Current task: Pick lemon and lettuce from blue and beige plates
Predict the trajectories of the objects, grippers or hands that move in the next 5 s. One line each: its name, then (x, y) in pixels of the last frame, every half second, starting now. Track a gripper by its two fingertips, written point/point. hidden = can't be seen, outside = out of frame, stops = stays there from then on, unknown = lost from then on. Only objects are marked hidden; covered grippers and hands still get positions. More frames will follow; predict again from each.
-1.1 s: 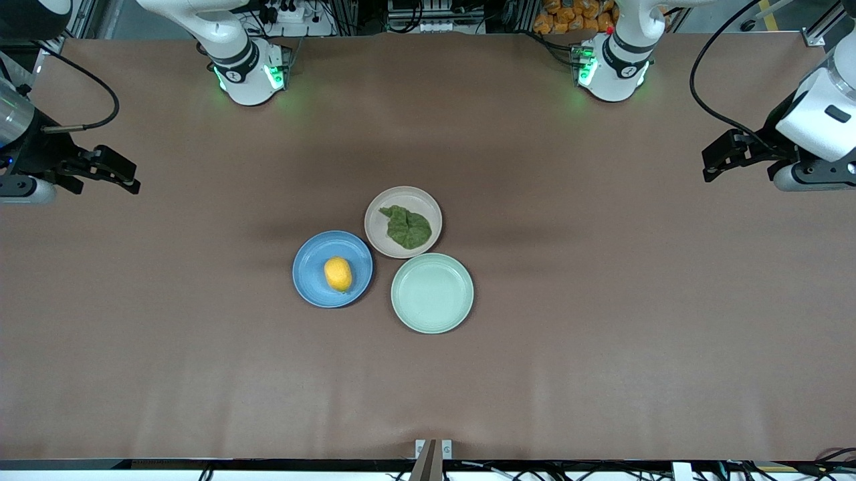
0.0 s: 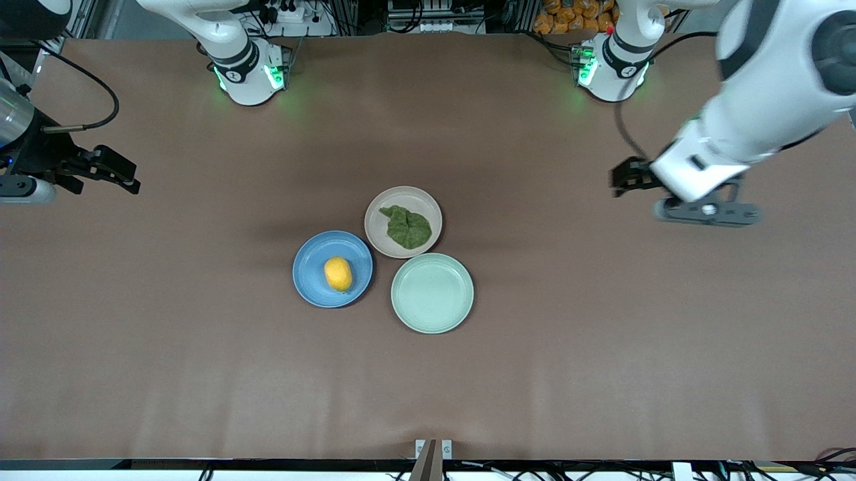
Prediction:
yellow lemon: (338, 274) (338, 274) (338, 274) (338, 274) (338, 274) (338, 274) (338, 274) (338, 274) (338, 274) (318, 279) (247, 287)
green lettuce leaf: (407, 227) (407, 227) (407, 227) (407, 227) (407, 227) (407, 227) (407, 227) (407, 228) (418, 231) (447, 237) hidden
robot's left gripper: (621, 193)/(672, 197) (513, 204)/(559, 202) (444, 216)/(484, 207) (401, 216)/(433, 198) (396, 222)/(418, 196) (390, 229)/(406, 201) (393, 229)/(406, 208) (399, 222)/(402, 218) (407, 226)/(408, 225) (453, 223)/(453, 223) (536, 238)/(537, 237)
robot's right gripper: (84, 189)/(136, 189) (83, 189)/(135, 189) (84, 190)/(135, 190) (148, 227)/(194, 227) (253, 250)/(294, 257) (301, 268)/(339, 273) (315, 273)/(350, 277) (318, 273)/(353, 277) (325, 276)/(349, 279) (313, 279)/(338, 281) (226, 294)/(254, 294)

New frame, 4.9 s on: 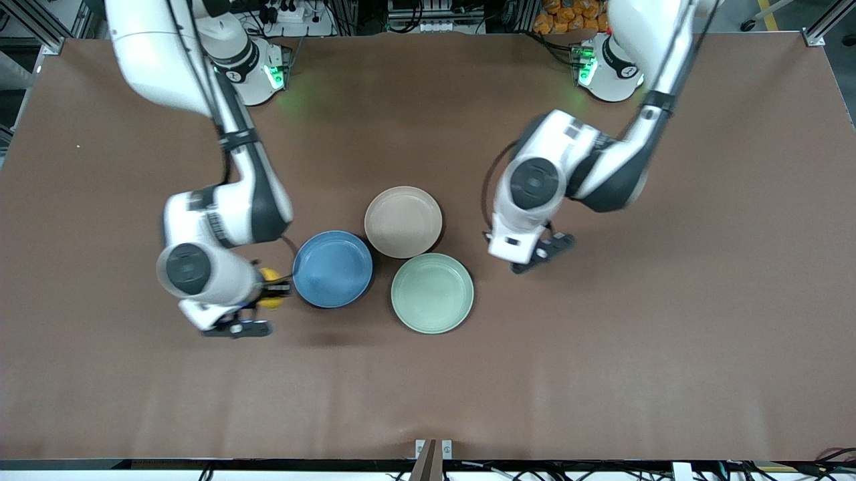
yellow lemon: (267, 287) (199, 286) (204, 278) (210, 279) stops
green lettuce leaf: hidden (596, 265) (622, 267) (619, 271) (613, 274) stops
robot's left gripper: (512, 233)/(514, 232) (594, 247)/(596, 247) (632, 257)/(633, 257) (624, 258)/(632, 258) (629, 269)/(668, 270) (669, 251)/(718, 250) (692, 222)/(747, 221) (701, 191)/(757, 191) (695, 183)/(749, 183) (700, 178)/(756, 178) (713, 177)/(772, 176)
robot's right gripper: (252, 293)/(280, 292) (185, 291)/(212, 293) (194, 280)/(217, 283) (189, 279)/(224, 282) (161, 283)/(201, 283) (73, 245)/(121, 241) (50, 211)/(100, 202) (64, 196)/(119, 194) (47, 203)/(102, 206) stops

